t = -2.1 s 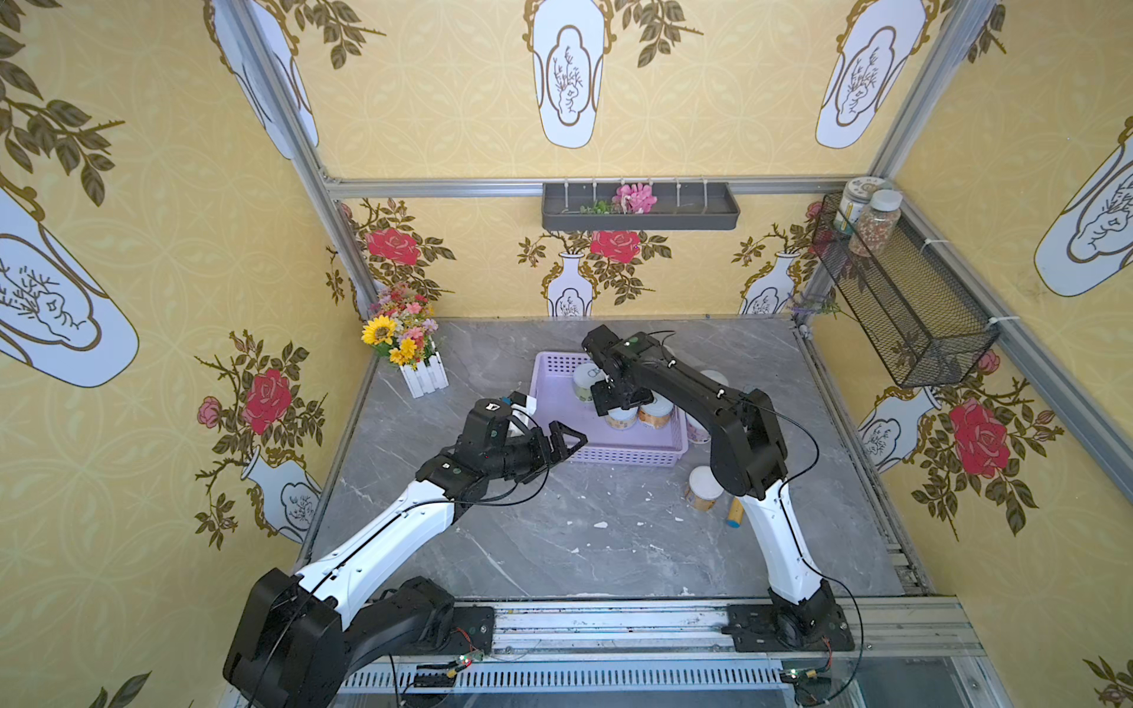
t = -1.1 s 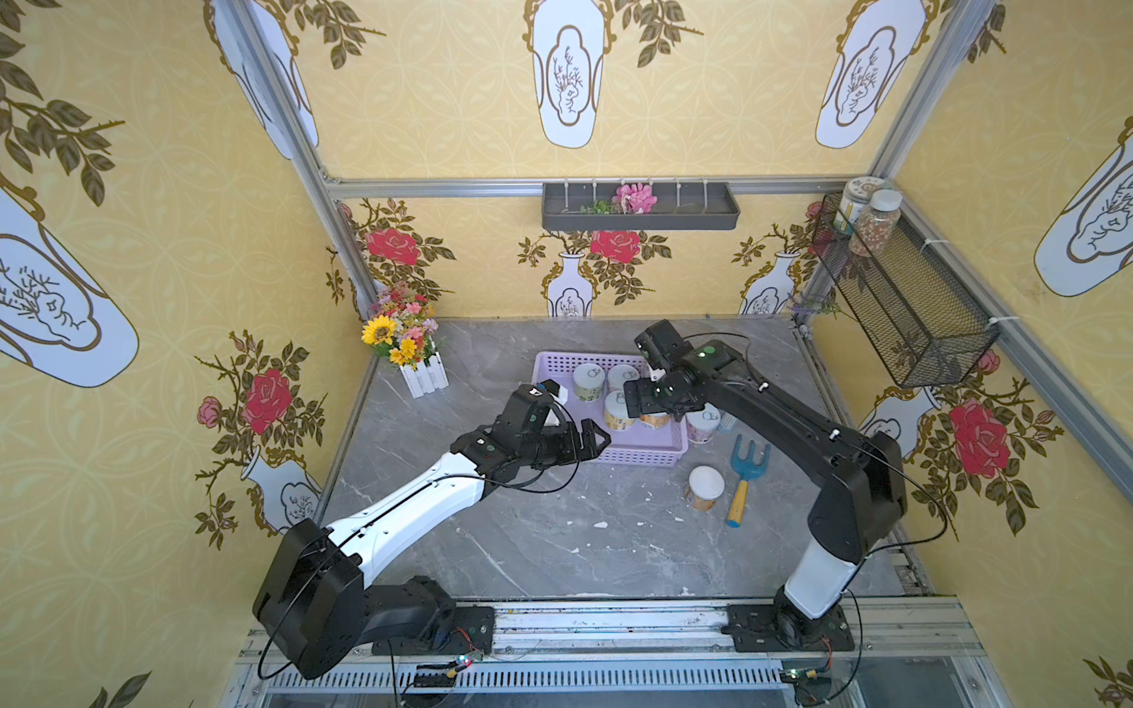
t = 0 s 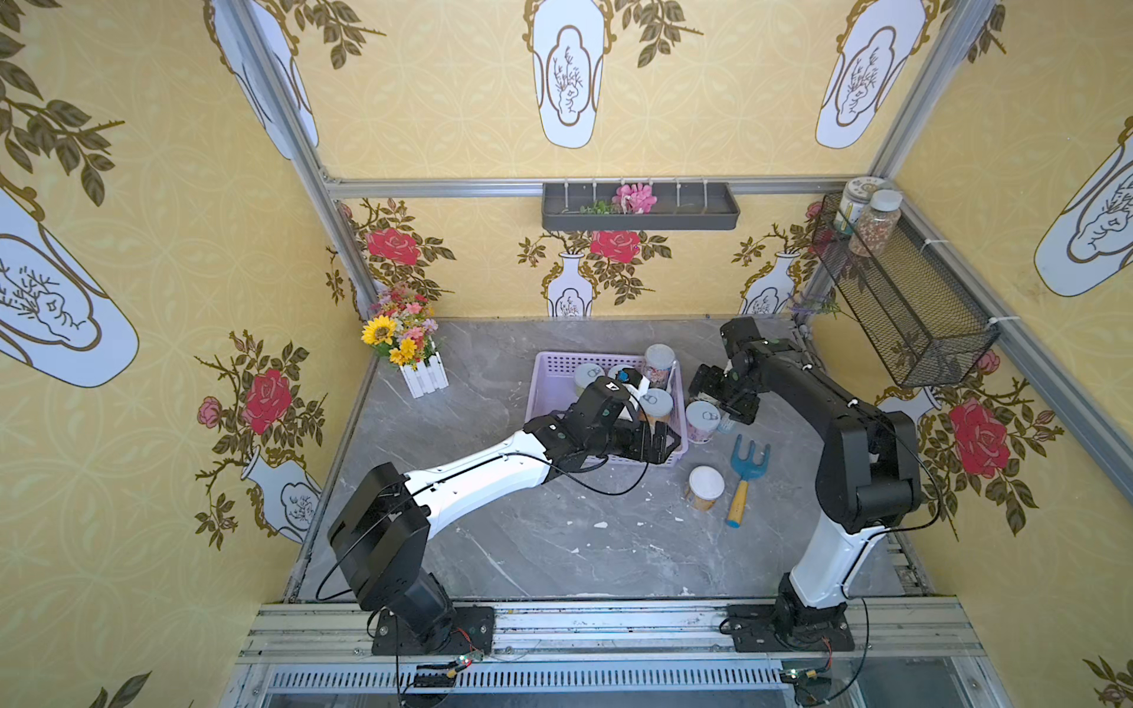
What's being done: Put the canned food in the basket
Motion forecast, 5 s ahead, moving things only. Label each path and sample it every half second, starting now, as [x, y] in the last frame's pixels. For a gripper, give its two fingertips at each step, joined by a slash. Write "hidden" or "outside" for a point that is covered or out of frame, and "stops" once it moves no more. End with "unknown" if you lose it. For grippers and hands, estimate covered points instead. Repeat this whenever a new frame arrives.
pink-labelled can: [703, 421] [703, 421] [701, 423] [701, 425] [724, 419] [653, 414] [597, 405] [585, 406] stops
robot's left gripper: [639, 433]/[680, 441] [633, 439]/[673, 447] [630, 439]/[671, 447] [625, 443]/[666, 450] [609, 442]/[648, 443] [572, 442]/[608, 434] [539, 449]/[570, 434] [535, 453]/[565, 438] [534, 457]/[564, 440] [533, 448]/[566, 434] [572, 455]/[610, 451]
robot's right gripper: [692, 395]/[730, 416] [689, 401]/[726, 421] [685, 409]/[725, 427] [687, 415]/[717, 427] [709, 407]/[745, 419] [635, 406]/[672, 407] [573, 398]/[607, 394] [564, 402]/[595, 394] [571, 402]/[602, 393] [572, 384]/[611, 375] [644, 418]/[691, 416]

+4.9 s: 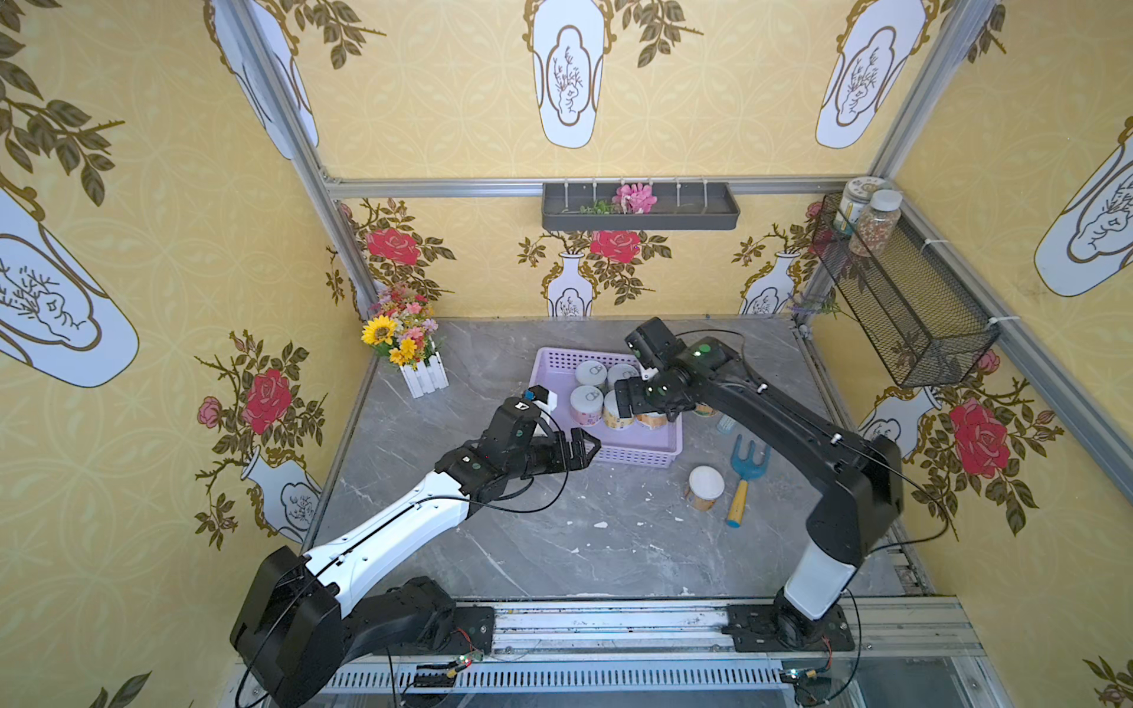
small white-lidded can: [705, 487] [705, 487] [705, 487] [705, 488] [711, 478] [702, 450] [669, 432] [653, 428] stops
robot's left gripper: [562, 450]/[600, 444] [608, 464]/[648, 468] [618, 472]/[658, 479] [627, 477]/[666, 486] [630, 474]/[669, 482] [586, 447]/[617, 439] [555, 423]/[581, 410] [541, 416]/[568, 403] [561, 423]/[590, 416] [578, 425]/[612, 424] [623, 395]/[664, 407]
robot's right gripper: [621, 407]/[666, 402] [683, 456]/[733, 462] [684, 480]/[731, 490] [684, 477]/[723, 486] [690, 479]/[724, 486] [688, 436]/[724, 440] [641, 408]/[674, 408] [638, 419]/[670, 419] [640, 430]/[671, 430] [633, 423]/[676, 424] [696, 392]/[738, 410]

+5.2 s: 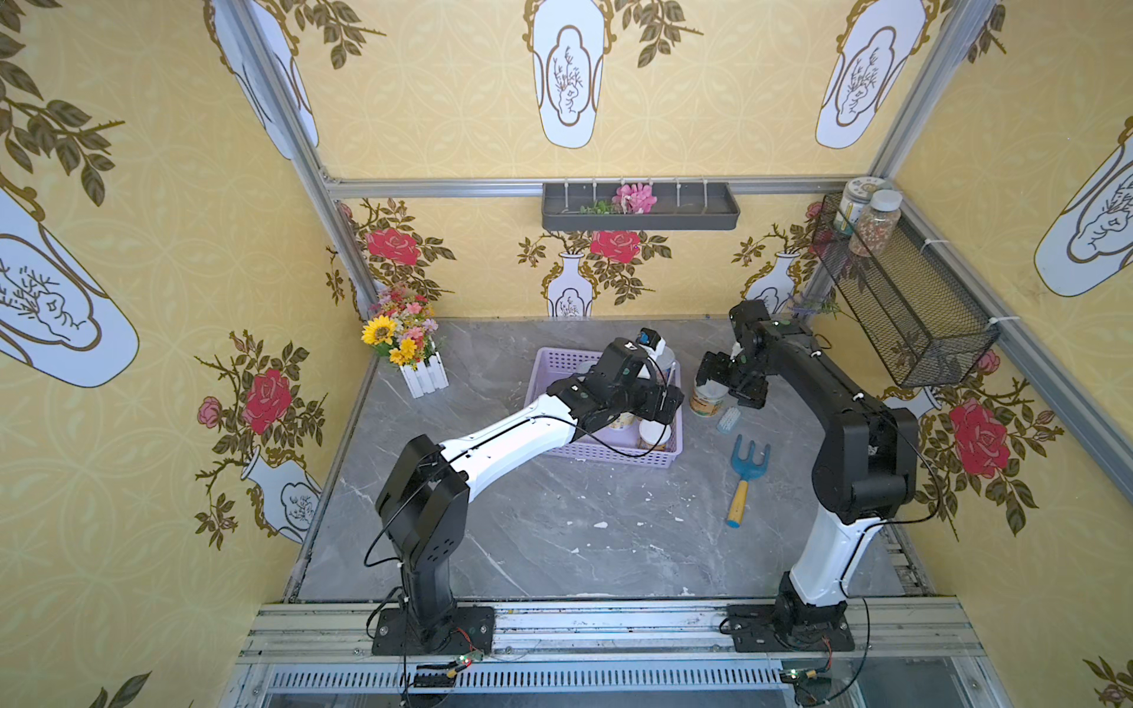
orange-labelled can: [710, 391] [710, 391] [710, 391] [710, 394] [716, 401] [725, 407] [678, 417] [628, 423] [618, 425] stops
robot's left gripper: [641, 381]/[682, 397] [665, 378]/[703, 406] [673, 387]/[709, 418] [672, 392]/[708, 423] [668, 392]/[705, 423] [653, 413]/[693, 438] [614, 429]/[654, 447] [565, 435]/[604, 440] [561, 444]/[598, 447] [557, 443]/[594, 443] [553, 443]/[590, 442]
robot's right gripper: [698, 384]/[738, 402] [695, 372]/[733, 387] [690, 376]/[728, 387] [693, 382]/[727, 390] [700, 382]/[733, 390] [718, 392]/[757, 401] [663, 403]/[703, 405] [609, 409]/[647, 407] [601, 414]/[637, 412] [603, 429]/[638, 427] [597, 430]/[638, 428]

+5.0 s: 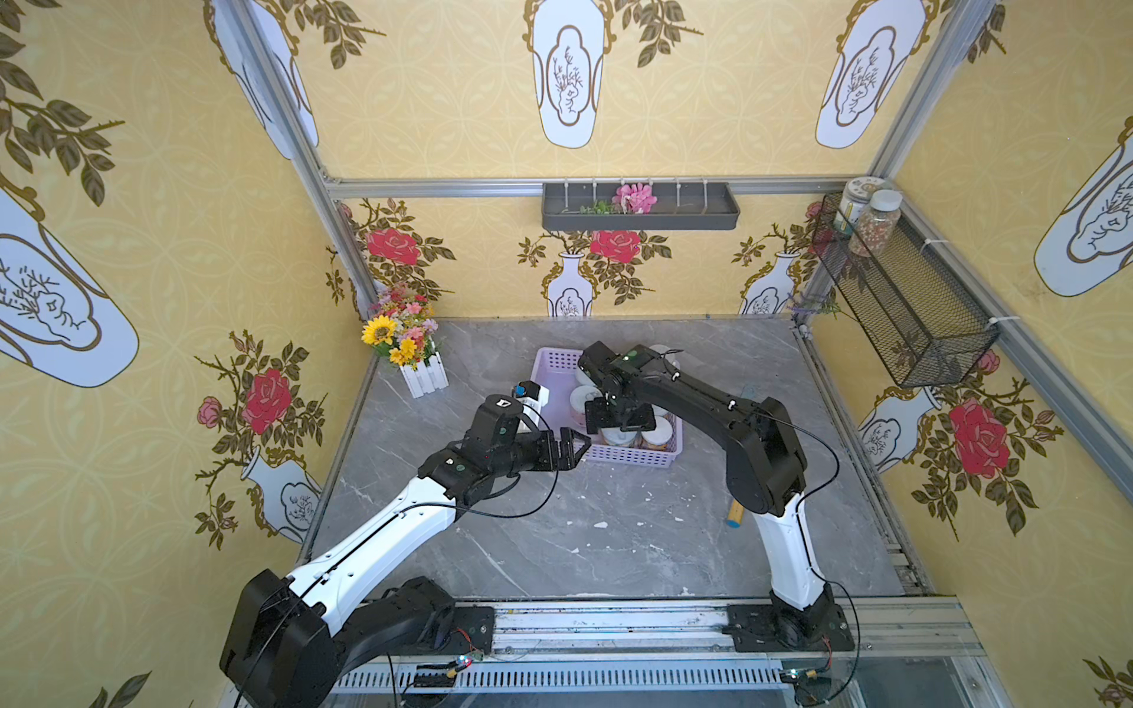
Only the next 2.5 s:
robot's left gripper: [553, 443]/[590, 442] [528, 430]/[567, 424] [521, 440]/[559, 439] [455, 425]/[497, 420] [430, 440]/[474, 436] [431, 437]/[473, 433]
robot's right gripper: [597, 430]/[638, 428] [614, 425]/[659, 422] [660, 441]/[707, 438] [734, 429]/[782, 434] [736, 431]/[779, 437] [726, 434]/[766, 437]

